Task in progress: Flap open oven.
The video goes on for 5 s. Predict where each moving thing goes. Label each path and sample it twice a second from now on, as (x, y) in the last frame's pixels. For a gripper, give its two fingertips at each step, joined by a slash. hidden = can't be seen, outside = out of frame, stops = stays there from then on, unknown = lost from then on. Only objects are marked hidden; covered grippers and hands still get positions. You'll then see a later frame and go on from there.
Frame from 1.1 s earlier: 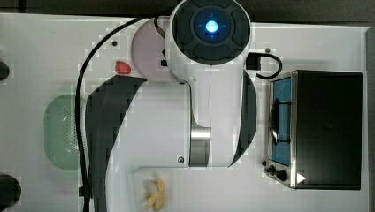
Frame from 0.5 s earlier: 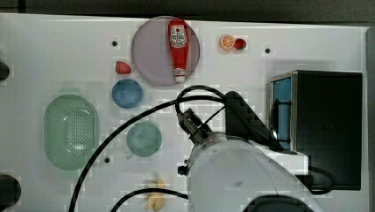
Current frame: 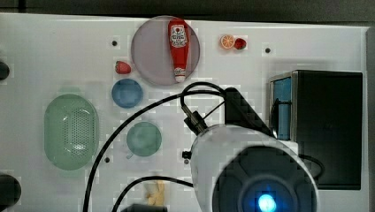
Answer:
blue oven door with black handle: (281, 122) (281, 122) (281, 122) (281, 122) (281, 122) (281, 122) (281, 122) (281, 122) hidden hidden (250, 119)
gripper: (216, 149)/(203, 133) (227, 139)/(216, 131) (276, 132)/(263, 127) (297, 128)/(286, 126) (295, 126)/(285, 125) (292, 124)/(281, 123) (293, 123)/(282, 123) (286, 121)/(277, 121) (267, 117)/(259, 117) (237, 118)/(229, 119) (230, 122)/(223, 122)

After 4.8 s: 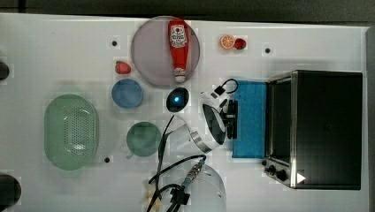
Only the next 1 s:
gripper: (230, 122)/(223, 123) (229, 120)/(222, 120) (222, 118)/(214, 116)

